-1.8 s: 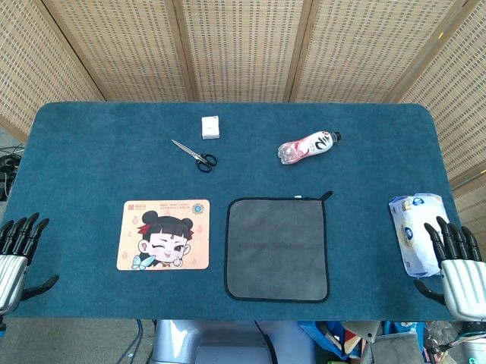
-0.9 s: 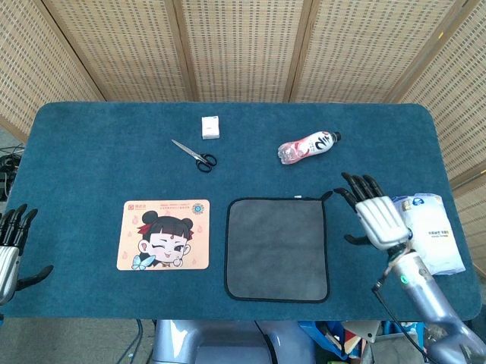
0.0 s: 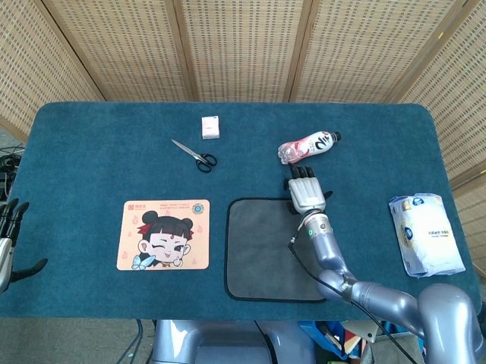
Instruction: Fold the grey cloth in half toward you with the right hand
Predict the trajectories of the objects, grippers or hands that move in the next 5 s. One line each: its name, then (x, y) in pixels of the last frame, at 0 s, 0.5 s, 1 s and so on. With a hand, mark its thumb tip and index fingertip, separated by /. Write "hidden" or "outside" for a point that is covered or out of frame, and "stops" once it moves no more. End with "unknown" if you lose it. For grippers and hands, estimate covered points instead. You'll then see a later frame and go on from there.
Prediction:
grey and green cloth: (277, 249) (277, 249) (277, 249) (277, 250) (276, 253) (277, 259) (277, 265) (278, 269) (279, 271) (279, 273) (281, 274)
left robot hand: (46, 259)/(28, 203) (45, 259)/(26, 202) (44, 258)/(25, 202) (44, 258)/(25, 202) (48, 261)/(31, 204) (51, 265)/(35, 207) (50, 267)/(34, 210) stops
right robot hand: (290, 205)/(286, 189) (289, 208)/(286, 196) (289, 210)/(285, 200) (288, 212)/(284, 203) (288, 224)/(283, 217) (288, 243)/(283, 235) (290, 258)/(285, 251) (292, 268)/(287, 263) (291, 277)/(287, 271) (292, 284)/(288, 280) (292, 287)/(281, 275)

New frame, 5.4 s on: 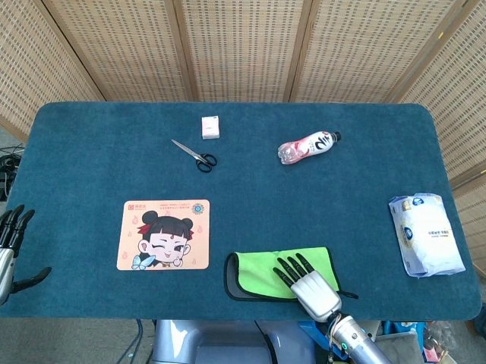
right robot hand: (292, 287)/(273, 269) (257, 282)/(252, 261) (246, 281)/(238, 260) (245, 278)/(238, 257) (244, 281)/(235, 259) (245, 281)/(236, 259) (245, 283)/(235, 260) (242, 289)/(231, 266) (235, 291)/(227, 270) (243, 287)/(231, 263) (276, 285)/(245, 244)

